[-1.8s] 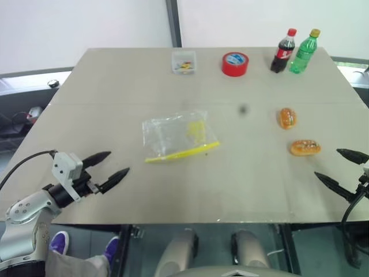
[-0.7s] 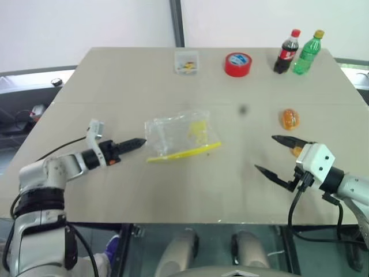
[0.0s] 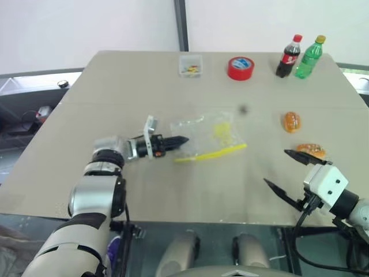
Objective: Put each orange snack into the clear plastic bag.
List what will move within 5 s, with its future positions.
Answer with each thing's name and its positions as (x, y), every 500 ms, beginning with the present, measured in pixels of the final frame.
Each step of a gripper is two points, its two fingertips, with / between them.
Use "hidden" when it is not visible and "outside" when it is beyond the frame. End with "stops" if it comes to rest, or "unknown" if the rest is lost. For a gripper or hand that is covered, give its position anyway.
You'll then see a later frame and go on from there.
clear plastic bag with yellow zipper: (207, 137) (204, 129) (201, 121) (198, 113) (199, 106) (200, 100) (204, 105) stops
orange bread roll: (292, 122) (289, 120) (285, 118) (284, 117) (282, 116) (281, 115) hidden hidden hidden (279, 114) hidden
orange bread roll: (310, 151) (307, 149) (303, 147) (302, 146) (301, 145) (300, 144) (299, 144) (299, 143) (299, 143) (299, 143) hidden
left gripper: (187, 140)/(189, 139) (190, 130)/(192, 129) (193, 120)/(194, 119) (192, 111)/(193, 109) (193, 107)/(194, 106) (193, 103)/(194, 103) (190, 109)/(198, 115) (191, 106)/(206, 122) (191, 106)/(209, 129) (198, 110)/(207, 120) (193, 111)/(195, 114)
right gripper: (264, 178)/(284, 151) (244, 167)/(262, 140) (224, 155)/(239, 129) (222, 140)/(238, 121) (228, 124)/(236, 113) (234, 109)/(235, 106) (235, 104)/(237, 101) (230, 101)/(232, 98) (225, 99)/(228, 96) (224, 99)/(227, 97) (241, 115)/(247, 111)

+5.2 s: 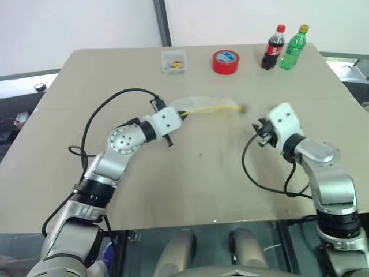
clear plastic bag with yellow zipper: (206, 107) (208, 110) (209, 112) (209, 113) (208, 115) (206, 115) (203, 111) (203, 107) (204, 107) (204, 109) (204, 115)
orange bread roll: hidden (278, 114) (278, 114) (278, 114) (276, 114) (277, 114) (278, 115) hidden (264, 111) (240, 109) (231, 114)
left gripper: (186, 111)/(188, 114) (189, 113)/(191, 115) (190, 115)/(191, 118) (189, 115)/(191, 118) (190, 119)/(191, 122) (190, 121)/(191, 124) (188, 118)/(190, 121) (184, 115)/(186, 118) (184, 115)/(186, 118) (185, 117)/(187, 120) (189, 125)/(191, 127)
right gripper: (252, 125)/(259, 119) (212, 117)/(217, 115) (208, 117)/(210, 115) (204, 115)/(206, 113) (209, 124)/(213, 116) (213, 132)/(223, 115) (232, 128)/(247, 112) (262, 122)/(283, 115) (256, 115)/(271, 110) (233, 115)/(244, 106) (224, 122)/(236, 112)

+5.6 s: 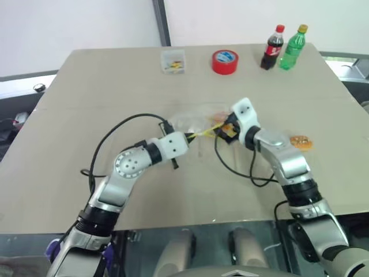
orange bread roll: (221, 121) (218, 120) (218, 120) (219, 119) (218, 119) (218, 119) (218, 119) (215, 120) (214, 121) stops
orange bread roll: (298, 143) (295, 144) (295, 143) (294, 141) (286, 129) (273, 111) hidden (276, 105) (260, 113) (240, 124) (220, 134)
left gripper: (194, 133)/(195, 136) (189, 123)/(191, 126) (190, 123)/(192, 126) (190, 126)/(192, 129) (190, 128)/(191, 131) (189, 128)/(191, 131) (189, 128)/(190, 131) (184, 130)/(186, 133) (185, 131)/(186, 134) (186, 134)/(188, 137) (188, 137)/(190, 140)
right gripper: (214, 130)/(225, 119) (263, 120)/(288, 117) (286, 128)/(302, 135) (290, 133)/(300, 143) (273, 128)/(288, 134) (250, 117)/(271, 118) (257, 110)/(282, 95) (271, 110)/(285, 103) (256, 118)/(269, 112) (238, 129)/(250, 124) (220, 139)/(230, 135)

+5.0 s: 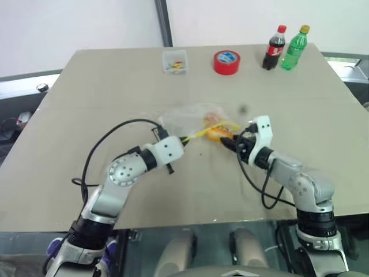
clear plastic bag with yellow zipper: (198, 121) (195, 123) (192, 125) (189, 122) (184, 114) (187, 113) (200, 113) (218, 116) (217, 129) (216, 128) (215, 127)
orange bread roll: (212, 122) (207, 123) (202, 125) (199, 119) (195, 113) (199, 112) (214, 112) (234, 115) (231, 127) stops
orange bread roll: (220, 134) (210, 132) (200, 129) (198, 124) (198, 117) (198, 115) (202, 113) (209, 113) (209, 123) stops
left gripper: (188, 137)/(190, 140) (188, 139)/(190, 141) (190, 140)/(191, 143) (188, 134)/(190, 137) (180, 115)/(184, 118) (180, 114)/(184, 116) (185, 115)/(188, 118) (194, 119)/(196, 122) (197, 130)/(198, 133) stops
right gripper: (220, 139)/(230, 135) (211, 139)/(220, 135) (201, 140)/(209, 134) (205, 136)/(216, 126) (222, 134)/(236, 113) (218, 122)/(223, 111) (231, 116)/(232, 113) (247, 123)/(248, 120) (233, 146)/(237, 135) (205, 130)/(205, 124) (203, 129)/(203, 126)

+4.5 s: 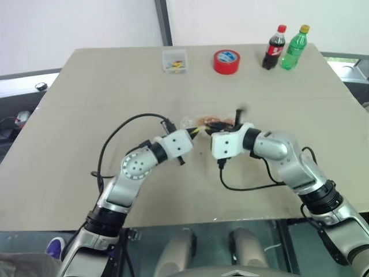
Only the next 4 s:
clear plastic bag with yellow zipper: (216, 128) (215, 127) (214, 126) (214, 126) (216, 126) (219, 111) (221, 105) (218, 130) (217, 135)
orange bread roll: (229, 126) (229, 126) (229, 126) (229, 126) (229, 126) (234, 115) (237, 112) (235, 129) (235, 130)
orange bread roll: (208, 123) (208, 122) (208, 122) (208, 122) (208, 122) (209, 114) (213, 111) (212, 121) (212, 121)
left gripper: (198, 128)/(199, 131) (197, 127)/(198, 130) (197, 127)/(198, 130) (197, 126)/(198, 129) (196, 125)/(197, 129) (194, 103)/(195, 107) (193, 98)/(195, 102) (178, 143)/(185, 154) (154, 151)/(168, 171)
right gripper: (205, 130)/(205, 124) (203, 129)/(203, 126) (201, 129)/(201, 126) (201, 128)/(201, 125) (236, 132)/(237, 129) (257, 106)/(259, 103) (259, 99)/(260, 95) (261, 151)/(269, 140) (273, 160)/(290, 138)

